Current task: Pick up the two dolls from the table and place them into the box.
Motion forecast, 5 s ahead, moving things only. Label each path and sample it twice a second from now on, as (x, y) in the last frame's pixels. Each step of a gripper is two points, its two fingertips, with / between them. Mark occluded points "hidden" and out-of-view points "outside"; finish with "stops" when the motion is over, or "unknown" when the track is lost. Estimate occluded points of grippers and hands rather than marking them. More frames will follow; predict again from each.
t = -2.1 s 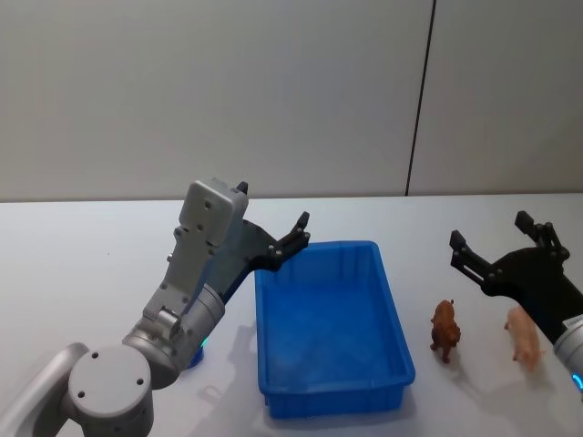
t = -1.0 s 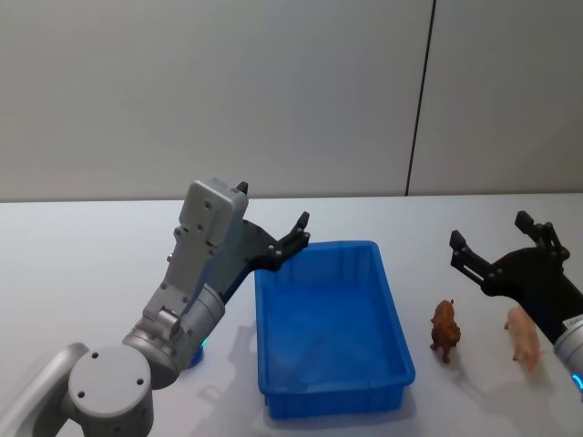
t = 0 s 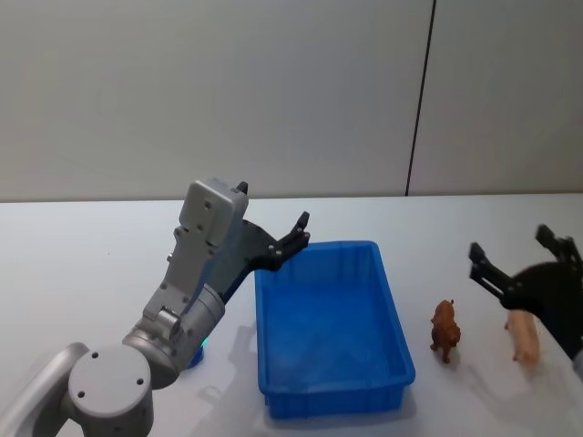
pink toy pig: (523, 336) (523, 336) (523, 336) (523, 336) (525, 337) (528, 337) (525, 331) (522, 319) (515, 278) (480, 245) (419, 243)
robot's right gripper: (479, 255)/(542, 237) (540, 294)/outside (549, 316)/outside (526, 320)/outside (499, 321)/(557, 320) (489, 328)/(546, 330) (496, 331)/(531, 332) (501, 324)/(522, 325) (494, 283)/(515, 283) (456, 242)/(477, 241) (395, 248)/(414, 244)

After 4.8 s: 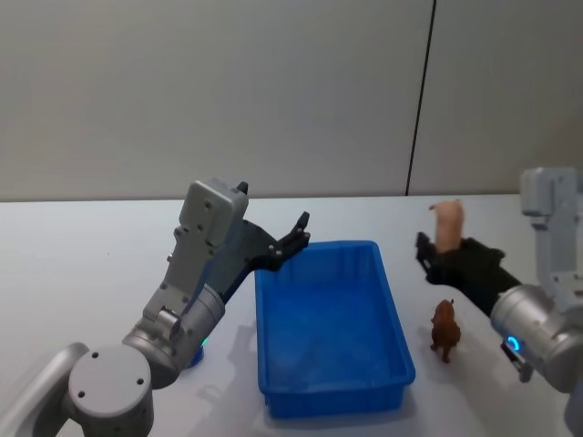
pink toy pig: (447, 233) (377, 259) (308, 341) (304, 343) stops
robot's right gripper: (420, 241)/(441, 238) (353, 271)/(372, 266) (307, 305)/(337, 294) (292, 310)/(339, 292) (329, 268)/(378, 252) (402, 244)/(456, 232) (451, 263)/(509, 253) (457, 311)/(515, 301) (457, 347)/(514, 333) (445, 351)/(501, 334) (432, 344)/(485, 327)

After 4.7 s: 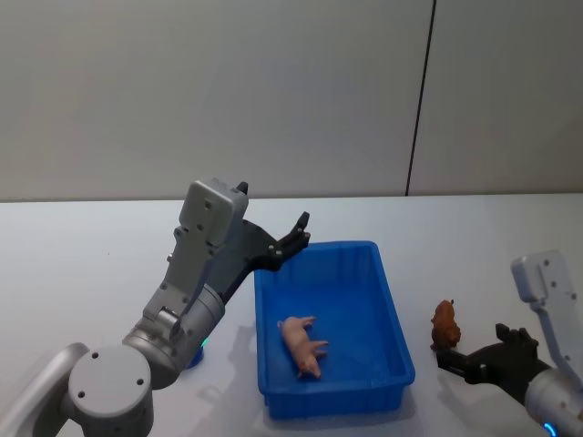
brown toy lion: (445, 330) (445, 330) (444, 329) (444, 328) (443, 326) (441, 301) (421, 260) (381, 260) (356, 313) (338, 352) (331, 353)
robot's right gripper: (441, 349)/(496, 332) (426, 341)/(479, 324) (417, 337)/(468, 321) (421, 334)/(457, 322) (424, 332)/(452, 323) (426, 307)/(455, 298) (403, 264)/(432, 253) (358, 267)/(385, 254) (334, 308)/(359, 296) (317, 341)/(359, 321) (314, 335)/(359, 313)

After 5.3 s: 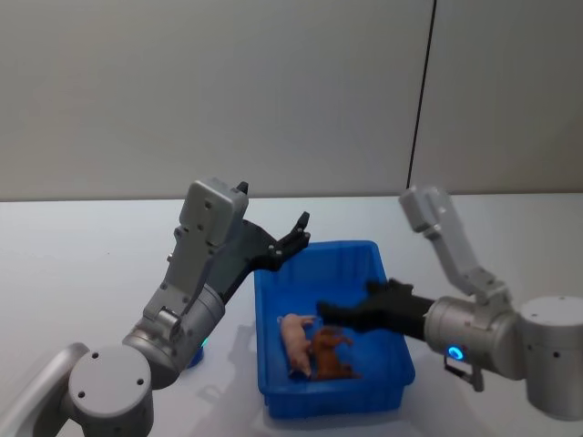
robot's left gripper: (245, 184)/(303, 213) (245, 184)/(303, 213) (245, 184)/(303, 213) (244, 181)/(302, 211) (220, 173)/(279, 203) (187, 218)/(247, 244) (165, 283)/(224, 304) (147, 325)/(205, 342) (151, 327)/(206, 343) (152, 327)/(204, 343) (157, 326)/(208, 341)
robot's right gripper: (323, 306)/(369, 285) (375, 264)/(425, 249) (439, 247)/(491, 243) (493, 246)/(547, 254) (512, 249)/(567, 261) (518, 250)/(572, 263) stops

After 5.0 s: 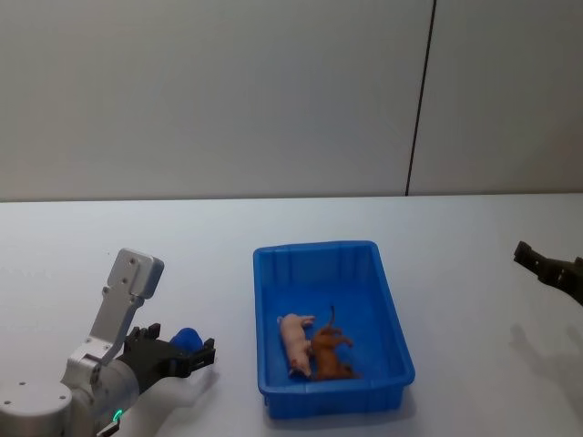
round blue toy: (185, 349) (185, 349) (184, 347) (197, 310) (209, 273) (243, 249) (294, 259) (326, 301) (378, 371) stops
robot's left gripper: (157, 326)/(208, 341) (162, 331)/(207, 346) (171, 335)/(199, 345) (172, 317)/(196, 324) (193, 264)/(212, 270) (241, 237)/(255, 243) (298, 255)/(307, 261) (331, 283)/(345, 294) (331, 283)/(363, 309) (309, 248)/(351, 277) (264, 204)/(312, 231)

